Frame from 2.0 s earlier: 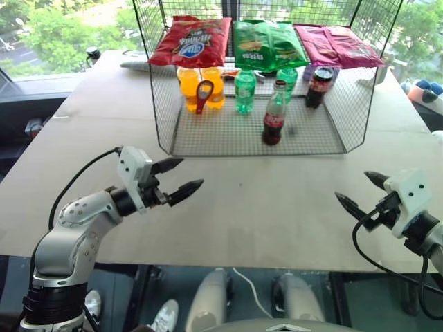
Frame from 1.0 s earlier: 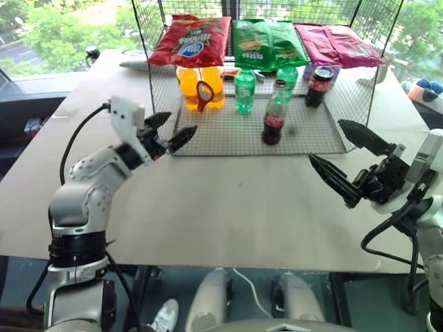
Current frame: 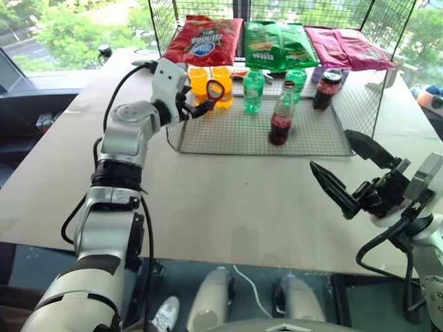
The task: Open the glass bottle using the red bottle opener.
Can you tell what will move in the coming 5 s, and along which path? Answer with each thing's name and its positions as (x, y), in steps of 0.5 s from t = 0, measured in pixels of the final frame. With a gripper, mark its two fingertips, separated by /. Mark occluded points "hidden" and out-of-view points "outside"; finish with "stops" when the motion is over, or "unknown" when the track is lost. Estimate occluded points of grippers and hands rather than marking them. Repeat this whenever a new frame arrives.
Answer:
red bottle opener: (214, 93) (222, 93) (211, 94) (212, 93) (212, 93) (212, 93) (214, 92) (230, 108) (262, 109) (282, 109) (286, 111)
red bottle cap: (289, 84) (298, 85) (288, 83) (288, 83) (288, 83) (288, 83) (288, 83) (284, 83) stops
left gripper: (192, 87)/(215, 102) (201, 86)/(225, 100) (210, 93)/(235, 107) (208, 93)/(229, 105) (206, 92)/(222, 102) (213, 94)/(217, 98) (217, 94)/(220, 97) (235, 109)/(237, 112) (266, 107)/(268, 111) (287, 106)/(289, 109) (291, 108)/(293, 111)
right gripper: (310, 160)/(344, 130) (307, 161)/(342, 131) (306, 161)/(342, 130) (306, 160)/(342, 129) (306, 159)/(342, 129) (305, 159)/(341, 129) (304, 159)/(339, 130) (293, 167)/(327, 142) (286, 160)/(316, 134) (288, 131)/(322, 100) (286, 123)/(316, 105)

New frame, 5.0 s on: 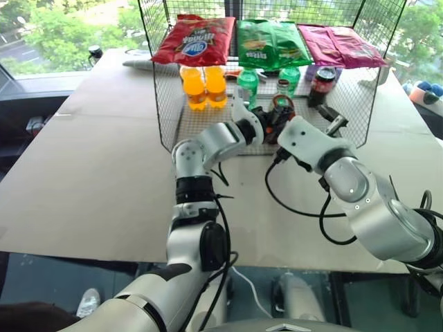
red bottle opener: (286, 111) (290, 110) (281, 113) (278, 116) (279, 116) (276, 116) (274, 116) (275, 118) (288, 110) (313, 118) (321, 119)
left gripper: (291, 108)/(293, 111) (294, 106)/(296, 109) (283, 110)/(285, 114) (279, 113)/(282, 116) (280, 112)/(282, 116) (277, 112)/(279, 116) (274, 111)/(278, 117) (266, 102)/(263, 124) (250, 105)/(254, 110) (256, 103)/(277, 118) (268, 106)/(290, 121)
right gripper: (286, 123)/(317, 104) (288, 120)/(305, 109) (281, 122)/(295, 112) (280, 121)/(289, 112) (280, 120)/(286, 112) (279, 120)/(285, 111) (276, 120)/(279, 116) (279, 122)/(283, 118) (293, 123)/(298, 118) (316, 133)/(322, 128) (323, 133)/(330, 129)

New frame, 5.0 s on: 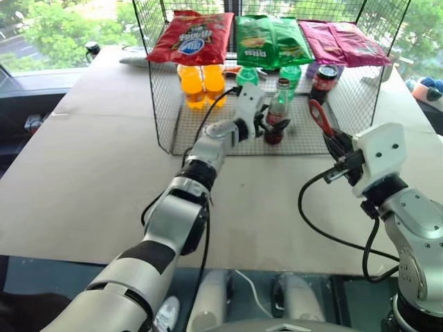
red bottle opener: (321, 119) (326, 122) (332, 122) (334, 131) (330, 136) (330, 136) (331, 136) (307, 137) (291, 129) (279, 136) (277, 136)
glass cola bottle: (277, 116) (280, 117) (272, 133) (264, 157) (266, 158) (267, 158) (266, 157) (266, 157) (265, 157) stops
red bottle cap: (283, 82) (287, 83) (275, 100) (269, 128) (272, 129) (273, 129) (273, 127) (273, 127) (271, 128) (268, 127) (264, 128)
left gripper: (269, 106)/(291, 121) (276, 108)/(292, 119) (267, 122)/(280, 140) (262, 145)/(274, 165) (259, 147)/(272, 176) (264, 135)/(279, 163) (269, 140)/(280, 157) (269, 140)/(280, 157) (268, 140)/(279, 157) (267, 140)/(277, 157) (265, 141)/(274, 158)
right gripper: (324, 133)/(331, 129) (328, 137)/(336, 132) (332, 136)/(340, 131) (335, 145)/(343, 140) (332, 149)/(339, 144) (332, 149)/(339, 144) (332, 149)/(340, 144) (311, 148)/(318, 143) (297, 139)/(303, 134) (288, 144)/(293, 140) (285, 144)/(291, 139)

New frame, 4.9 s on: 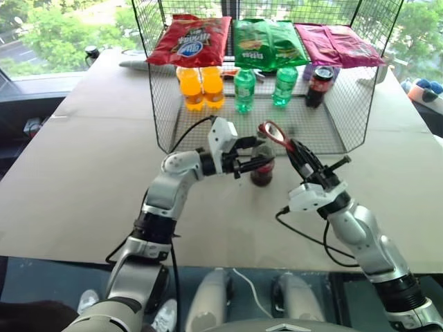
red bottle opener: (278, 136) (272, 136) (271, 136) (273, 135) (280, 128) (292, 118) (304, 122) (302, 144) (300, 167) (300, 175) (299, 176)
right gripper: (287, 144)/(292, 139) (280, 145)/(286, 139) (279, 145)/(285, 140) (282, 142)/(287, 137) (289, 137)/(294, 131) (298, 129)/(303, 124) (305, 134)/(311, 129) (300, 151)/(305, 147) (296, 169)/(300, 166) (291, 179)/(301, 169) (287, 188)/(314, 168)

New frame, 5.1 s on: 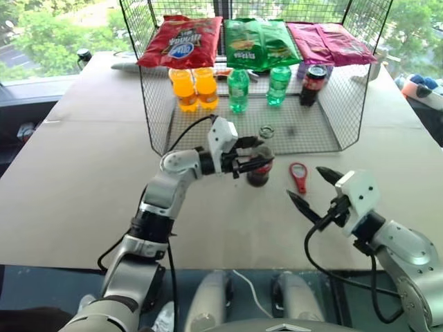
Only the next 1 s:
left gripper: (264, 142)/(274, 159) (257, 133)/(270, 160) (255, 131)/(269, 160)

